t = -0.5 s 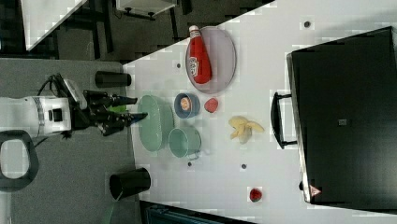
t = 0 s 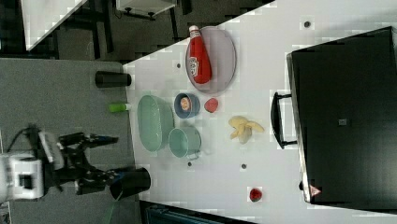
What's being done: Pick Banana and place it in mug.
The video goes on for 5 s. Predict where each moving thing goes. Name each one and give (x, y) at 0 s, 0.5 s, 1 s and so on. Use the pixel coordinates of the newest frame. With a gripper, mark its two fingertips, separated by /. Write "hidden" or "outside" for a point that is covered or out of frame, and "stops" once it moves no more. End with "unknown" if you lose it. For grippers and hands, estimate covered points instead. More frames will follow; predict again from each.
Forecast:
yellow peeled toy banana: (244, 128) (244, 128) (244, 128) (244, 128) (244, 128) (244, 128) (243, 127) (210, 129) (170, 135) (146, 141) (152, 144)
robot gripper: (118, 139)/(126, 174) (160, 135)/(171, 163) (202, 130)/(217, 151) (221, 126)/(236, 143) (233, 122)/(248, 137) (238, 120)/(252, 132) (237, 121)/(249, 130) (205, 124)/(217, 132) (165, 131)/(177, 140) (141, 137)/(152, 146) (147, 140)/(157, 149)

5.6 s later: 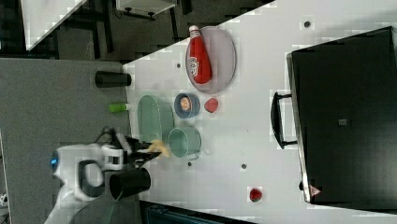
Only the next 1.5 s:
yellow peeled toy banana: (158, 149) (169, 148) (179, 147) (185, 146)
robot gripper: (153, 144)/(162, 152) (147, 139)/(156, 152) (141, 133)/(151, 152) (137, 130)/(148, 152)

